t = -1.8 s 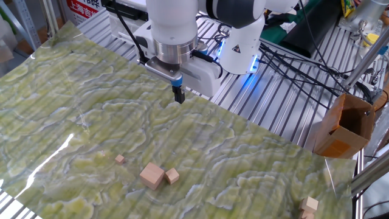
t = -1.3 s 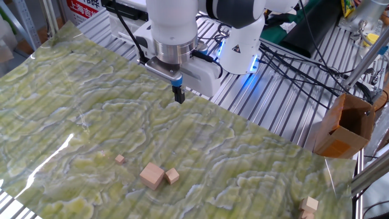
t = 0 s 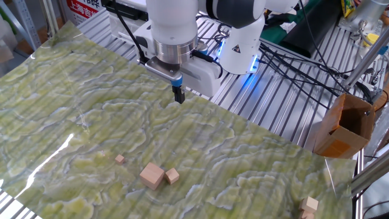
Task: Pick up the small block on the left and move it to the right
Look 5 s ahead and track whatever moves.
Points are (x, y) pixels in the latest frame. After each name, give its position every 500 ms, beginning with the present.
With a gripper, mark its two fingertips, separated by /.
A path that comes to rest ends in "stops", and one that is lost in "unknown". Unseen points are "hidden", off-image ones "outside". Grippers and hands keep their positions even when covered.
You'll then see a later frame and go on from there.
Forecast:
gripper: (180, 101)/(180, 101) (180, 101)/(180, 101) (180, 101)/(180, 101) (180, 101)/(180, 101) (180, 101)/(180, 101) (180, 101)/(180, 101) (180, 101)/(180, 101) (178, 101)/(178, 101) (162, 106)/(162, 106) (137, 107)/(137, 107) (128, 106)/(128, 106)

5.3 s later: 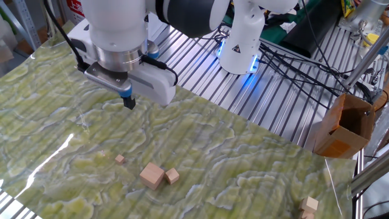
gripper: (130, 106)/(130, 106) (130, 106)/(130, 106) (130, 105)/(130, 105) (129, 106)/(129, 106) (129, 106)/(129, 106) (129, 106)/(129, 106) (94, 118)/(122, 134) (94, 132)/(121, 148) (96, 144)/(122, 159) (98, 153)/(123, 166) (103, 152)/(126, 165)

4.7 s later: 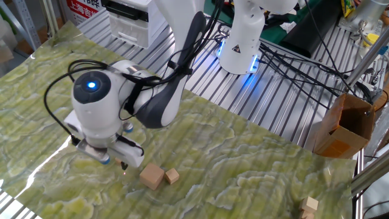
gripper: (99, 154)/(123, 167) (105, 150)/(128, 163) (106, 151)/(129, 164) (106, 151)/(130, 164) (106, 151)/(130, 163) (107, 150)/(130, 163) (107, 153)/(130, 165) stops

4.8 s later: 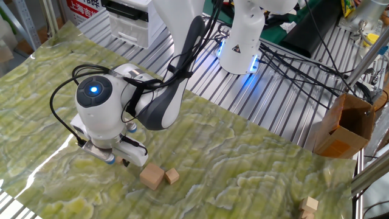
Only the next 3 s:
tiny wooden cube: (120, 159) (116, 158) (116, 158) (117, 154) (119, 145) (132, 142) (153, 147)
gripper: (107, 154)/(130, 166) (107, 154)/(130, 166) (107, 154)/(130, 166) (117, 156)/(120, 158) (119, 145)/(122, 147) (135, 141)/(138, 143) (153, 145)/(156, 148)

